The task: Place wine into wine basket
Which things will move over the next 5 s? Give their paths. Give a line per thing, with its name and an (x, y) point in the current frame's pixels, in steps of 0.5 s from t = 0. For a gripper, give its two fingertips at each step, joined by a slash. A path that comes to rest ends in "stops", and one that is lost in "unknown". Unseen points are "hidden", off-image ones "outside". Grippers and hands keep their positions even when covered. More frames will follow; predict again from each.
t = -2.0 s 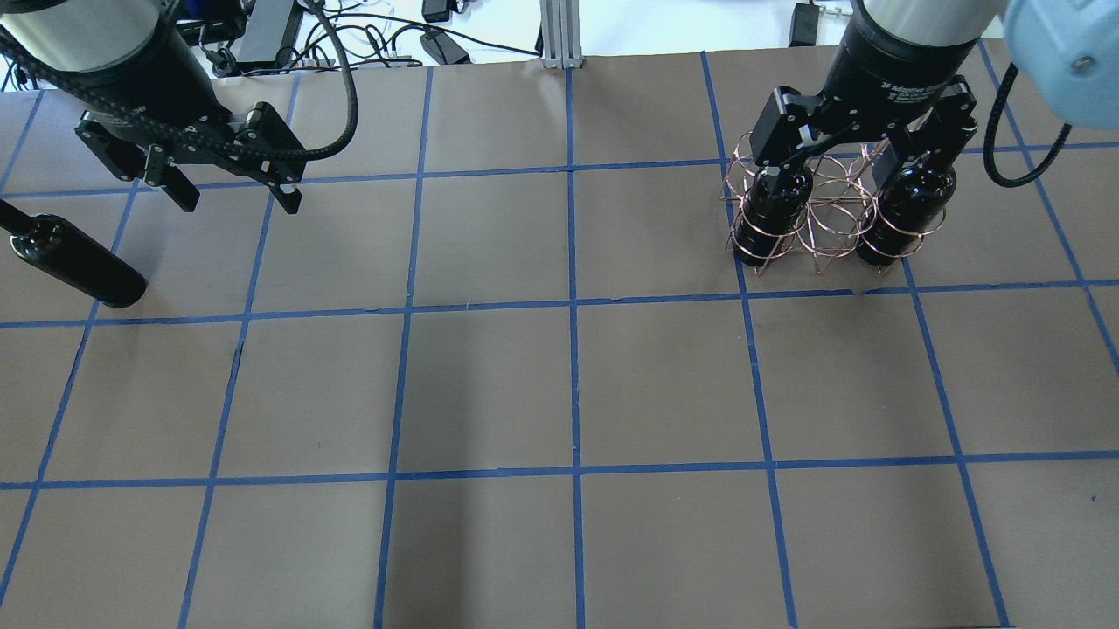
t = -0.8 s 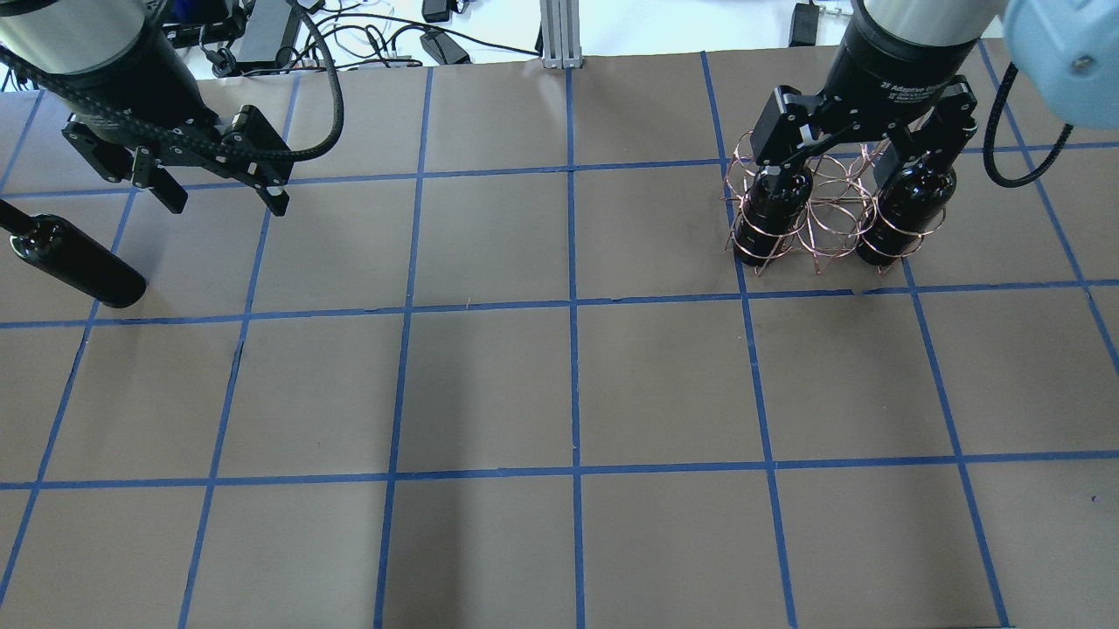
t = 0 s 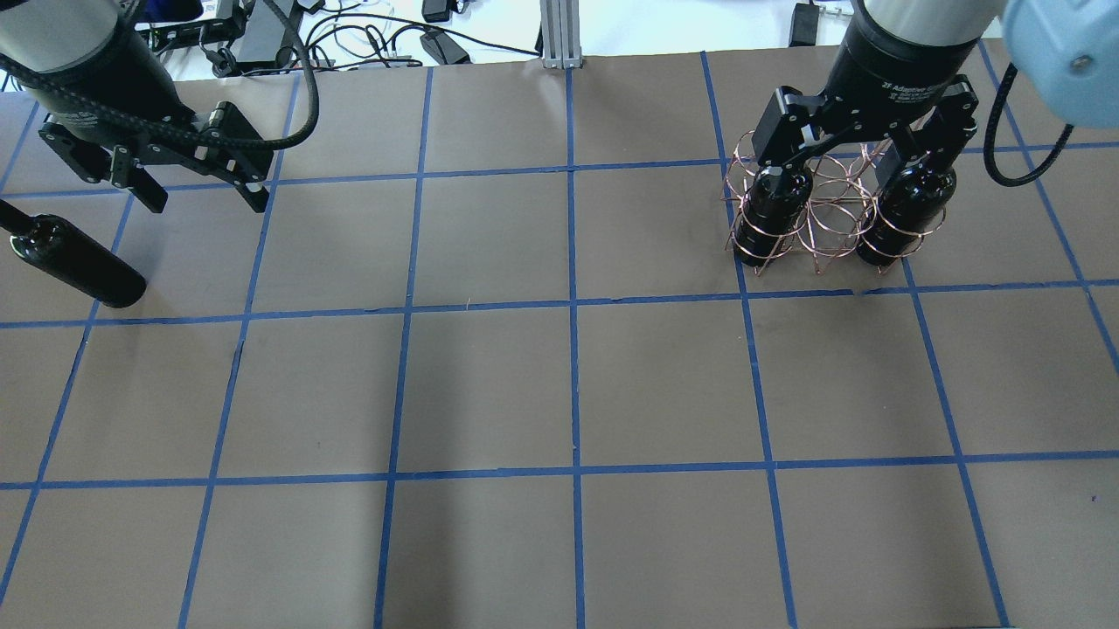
dark wine bottle: (75, 259) (75, 259) (75, 259) (75, 259) (75, 259) (75, 259) (75, 259) (75, 259) (77, 260) (84, 239) (152, 208)
robot's left gripper: (166, 207)/(260, 206) (82, 205)/(177, 194) outside/(44, 185) outside outside/(14, 180) outside/(38, 195) outside/(34, 208) outside/(32, 216) (4, 226)/(27, 224) (8, 211)/(32, 209) (85, 159)/(111, 156)

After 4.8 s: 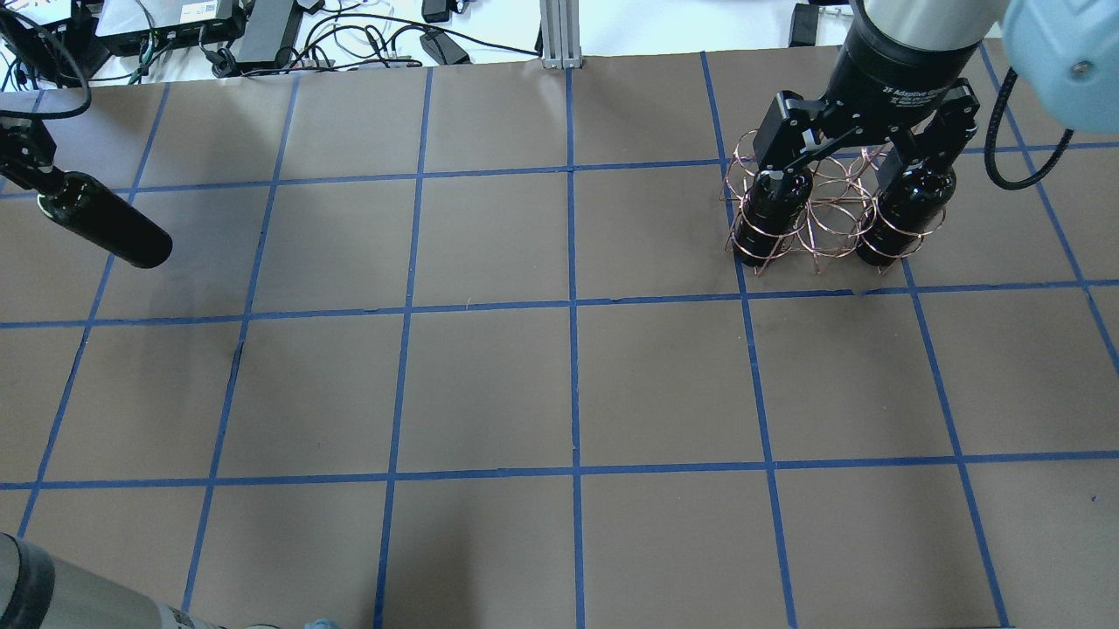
dark wine bottle: (101, 217) (209, 198) (304, 236) (366, 288) (393, 345) (400, 370) (402, 381) (402, 387) (403, 392) stops
robot's left gripper: (34, 180)/(60, 178) (151, 160)/(177, 156) (262, 200)/(288, 194) (342, 263)/(369, 257) (359, 319)/(387, 313) (362, 343)/(390, 338) (362, 352)/(390, 346) (363, 359)/(391, 354) (340, 348)/(405, 336) (281, 299)/(369, 281) (149, 210)/(240, 192)
robot's right gripper: (781, 190)/(881, 184) (781, 190)/(881, 184) (780, 193)/(880, 187) (780, 194)/(880, 187) (780, 194)/(880, 187) (780, 194)/(880, 188) (781, 194)/(880, 188) (781, 194)/(881, 187) (781, 193)/(881, 187) (776, 186)/(877, 184) (706, 156)/(807, 162)

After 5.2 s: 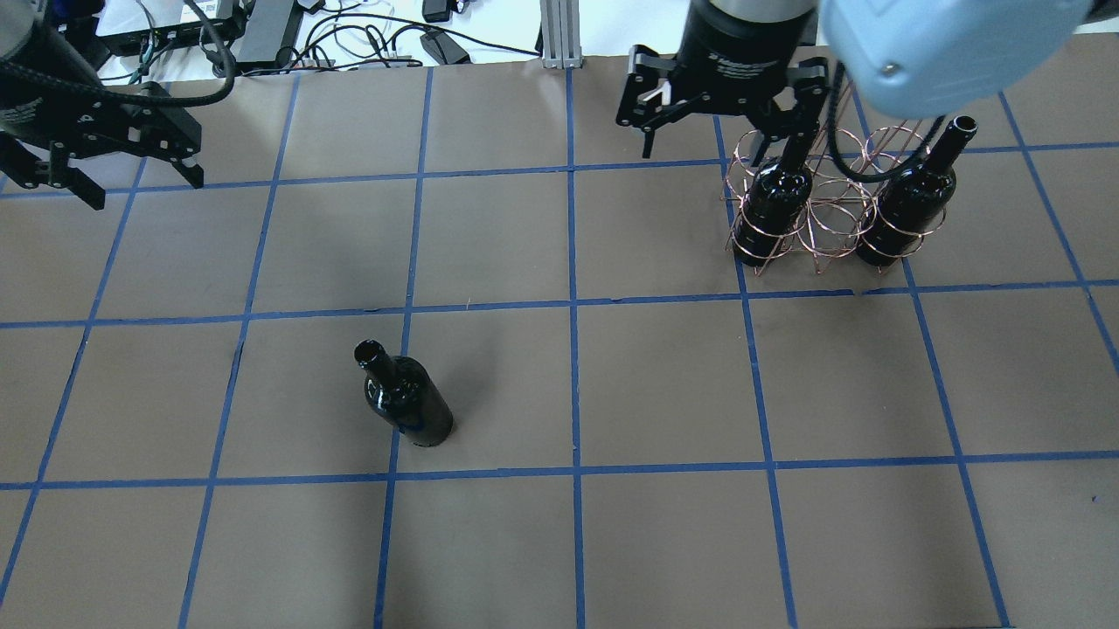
dark wine bottle: (404, 397) (404, 400) (404, 400) (404, 400) (404, 400) (404, 400) (403, 401) (411, 398) (496, 336) (661, 306) (831, 246)
robot's left gripper: (107, 201)/(199, 182) (37, 197)/(132, 175) (6, 204)/(107, 184) (12, 208)/(115, 189) (15, 212)/(118, 192) (15, 216)/(118, 196) (12, 215)/(116, 195) (13, 214)/(116, 194) (12, 213)/(115, 193) (7, 215)/(111, 195) (17, 213)/(120, 194)
robot's right gripper: (652, 150)/(752, 158) (493, 185)/(586, 199) (341, 260)/(424, 273) (318, 318)/(398, 319) (328, 353)/(404, 351) (340, 369)/(401, 369) (360, 375)/(392, 374) (373, 374)/(401, 374) (451, 303)/(483, 303) (640, 259)/(678, 257) (854, 186)/(894, 181)

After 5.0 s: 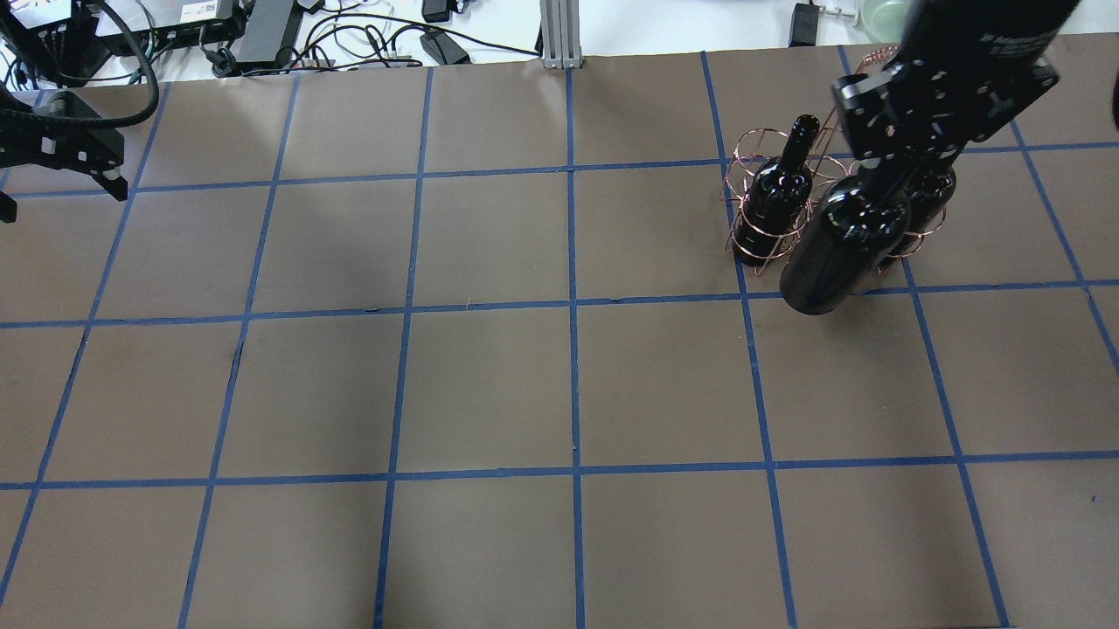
dark wine bottle: (846, 241) (891, 178) (895, 147) (890, 154) (878, 167) (863, 185) (850, 200) (843, 210) stops
robot's left gripper: (21, 212)/(123, 193) (95, 195)/(193, 182) (153, 191)/(249, 184) (184, 192)/(278, 188) (192, 193)/(287, 190) stops
robot's right gripper: (871, 181)/(911, 176) (963, 111)/(998, 103) (937, 82)/(970, 76) (928, 92)/(960, 86) (916, 106)/(946, 101) (899, 125)/(927, 120) (883, 143)/(910, 138) (875, 138)/(924, 128) (871, 130)/(964, 114) (841, 150)/(948, 138) (792, 170)/(902, 163)

